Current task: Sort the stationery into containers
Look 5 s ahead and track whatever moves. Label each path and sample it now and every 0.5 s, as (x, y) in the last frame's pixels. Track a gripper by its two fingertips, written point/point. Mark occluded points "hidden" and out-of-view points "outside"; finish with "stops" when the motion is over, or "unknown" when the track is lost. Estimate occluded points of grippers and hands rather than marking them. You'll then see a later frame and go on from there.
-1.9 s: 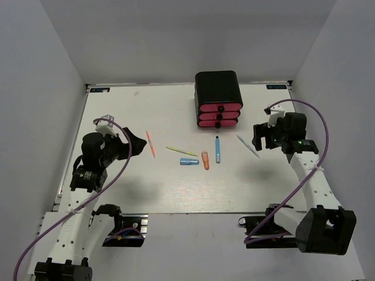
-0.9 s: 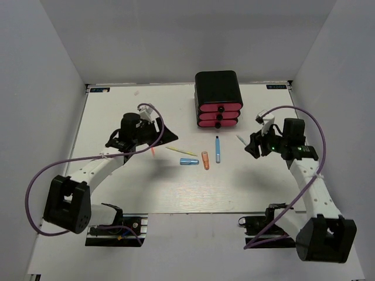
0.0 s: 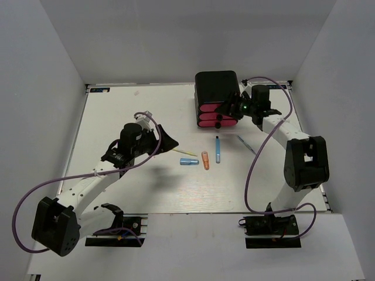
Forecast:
pink top drawer: (220, 101) (220, 109) (220, 113) stops
thin orange pen: hidden hidden (151, 144) (151, 144) (151, 144) (151, 142) (173, 115) (203, 88) (219, 95) (218, 99) hidden
robot's left gripper: (166, 146)/(178, 143) (164, 147)/(175, 144) (152, 148)/(166, 142) (142, 152)/(156, 147) (145, 141)/(156, 139) (148, 139)/(150, 138) (167, 124)/(167, 124) (204, 82)/(204, 82) (223, 91)/(223, 91) (220, 95)/(220, 95) (218, 94)/(224, 101)
robot's right gripper: (215, 110)/(222, 113) (216, 110)/(220, 112) (217, 123)/(225, 126) (217, 127)/(226, 130) (220, 136)/(229, 137) (223, 140)/(233, 140) (226, 150)/(237, 144) (232, 157)/(232, 157) (233, 161)/(233, 161) (231, 164)/(235, 159) (229, 165)/(236, 158)

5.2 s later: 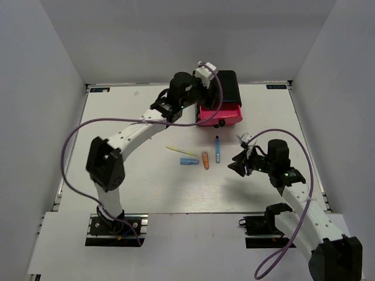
thin yellow pen: (182, 152) (182, 152) (182, 152) (182, 152) (174, 144) (180, 112) (198, 102) (219, 105) (220, 113) (220, 108) (219, 112)
robot's left gripper: (210, 87)/(221, 96) (150, 139)/(167, 137) (134, 163)/(150, 155) (135, 166)/(150, 158) (139, 165)/(154, 157) (147, 160)/(161, 155) (153, 158)/(168, 154) (156, 159)/(170, 155) (165, 158)/(180, 156) (174, 152)/(189, 152) (183, 152)/(190, 152)
robot's right gripper: (228, 165)/(231, 159) (197, 148)/(199, 138) (182, 153)/(184, 143) (183, 155)/(184, 149) (180, 150)/(180, 150) (177, 113)/(177, 113) (212, 111)/(212, 110) (222, 107)/(222, 107) (224, 114)/(225, 108) (233, 103)/(233, 103) (251, 125)/(255, 123)

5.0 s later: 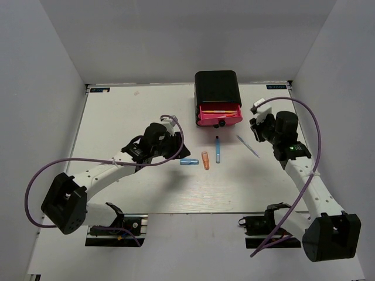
thin pale blue pen: (248, 146) (248, 146) (248, 146) (249, 146) (255, 141) (253, 115) (231, 105) hidden hidden hidden hidden
robot's left gripper: (183, 152)/(190, 153) (181, 151)/(192, 152) (180, 149)/(192, 150) (180, 149)/(191, 150) (179, 149)/(191, 150) (178, 150)/(190, 151) stops
robot's right gripper: (251, 127)/(255, 124) (249, 151)/(255, 146) (248, 148)/(254, 145) (251, 150)/(254, 148) (257, 148)/(258, 148) (262, 111)/(263, 111) (233, 106)/(233, 105) (222, 113)/(222, 110) (224, 108)/(224, 108) (224, 132)/(224, 132) (228, 125)/(228, 125)

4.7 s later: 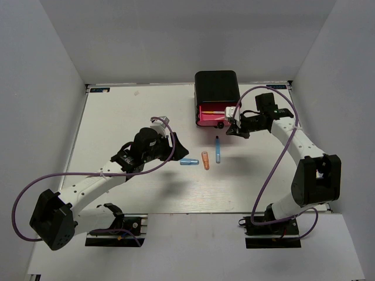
pink top drawer: (220, 114) (220, 112) (219, 107) (219, 102) (219, 100) stops
pink middle drawer: hidden hidden (217, 109) (217, 109) (217, 109) (217, 109) (217, 109) (217, 108) (217, 108) (220, 118) (220, 119)
robot's left gripper: (176, 151)/(188, 151) (176, 151)/(188, 152) (176, 151)/(188, 152) (175, 151)/(188, 152) (173, 151)/(187, 152) (172, 151)/(186, 151) (169, 152)/(183, 151) stops
robot's right gripper: (226, 133)/(226, 133) (227, 122)/(227, 122) (224, 116)/(224, 116) (223, 110)/(223, 110) (224, 111)/(224, 111) (216, 135)/(227, 126) (215, 123)/(223, 122) (214, 117)/(221, 117) (216, 118)/(220, 119) (218, 127)/(226, 128) (217, 128)/(228, 128)

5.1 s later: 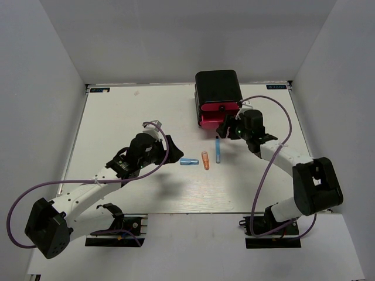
blue highlighter with black tip: (217, 150) (217, 150) (217, 150) (216, 149) (214, 150) (210, 147) (208, 132) (216, 108) (218, 113) (218, 115) (219, 119)
robot's left gripper: (169, 154)/(183, 153) (169, 154)/(182, 153) (165, 157)/(179, 156) (161, 160)/(175, 158) (160, 161)/(174, 160) (161, 161)/(175, 159) (163, 160)/(177, 158) stops
robot's right gripper: (217, 130)/(229, 129) (217, 147)/(228, 146) (214, 154)/(223, 153) (215, 153)/(221, 152) (215, 154)/(218, 153) (213, 154)/(215, 153) (212, 137)/(214, 134) (224, 110)/(225, 107) (227, 115)/(227, 112) stops

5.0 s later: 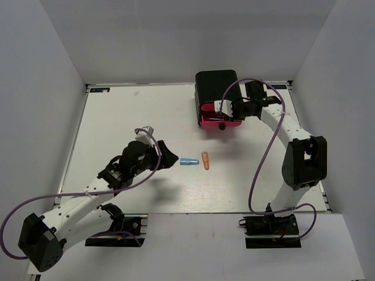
pink middle drawer: (220, 119) (220, 119) (220, 118) (220, 114) (219, 110) (219, 108) stops
robot's right gripper: (226, 118)/(226, 112) (225, 121)/(225, 121) (227, 137)/(227, 137) (226, 120)/(226, 120) (225, 117)/(225, 117) (225, 125)/(225, 125) (216, 138)/(225, 133) (214, 131)/(222, 130) (214, 128)/(220, 129) (219, 133)/(232, 136) (218, 134)/(225, 138)

